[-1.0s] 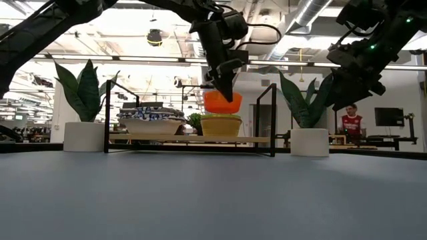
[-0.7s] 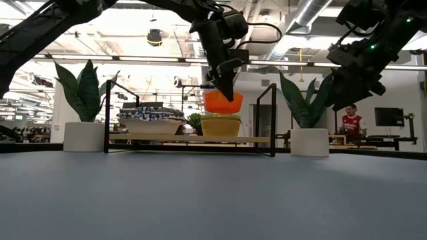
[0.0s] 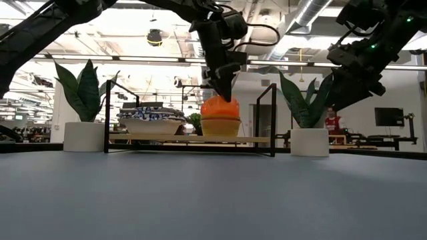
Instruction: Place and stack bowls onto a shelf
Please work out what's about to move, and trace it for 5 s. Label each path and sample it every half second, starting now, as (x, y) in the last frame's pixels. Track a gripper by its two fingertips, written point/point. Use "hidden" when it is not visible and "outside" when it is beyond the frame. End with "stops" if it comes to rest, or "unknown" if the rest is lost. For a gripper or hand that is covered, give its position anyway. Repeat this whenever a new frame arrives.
orange bowl: (220, 113) (220, 113) (220, 122) stops
robot's left gripper: (227, 100)/(230, 101) (227, 88)/(227, 88) (232, 97)/(232, 97) outside outside outside outside (120, 47)/(120, 47) (113, 67)/(113, 67) stops
robot's right gripper: (324, 103)/(333, 108) (324, 103)/(333, 108) (324, 103)/(333, 108) (322, 101)/(331, 106) (297, 16)/(298, 30) outside/(358, 0) (352, 20)/(349, 34) (340, 37)/(337, 51) (329, 64)/(327, 76) stops

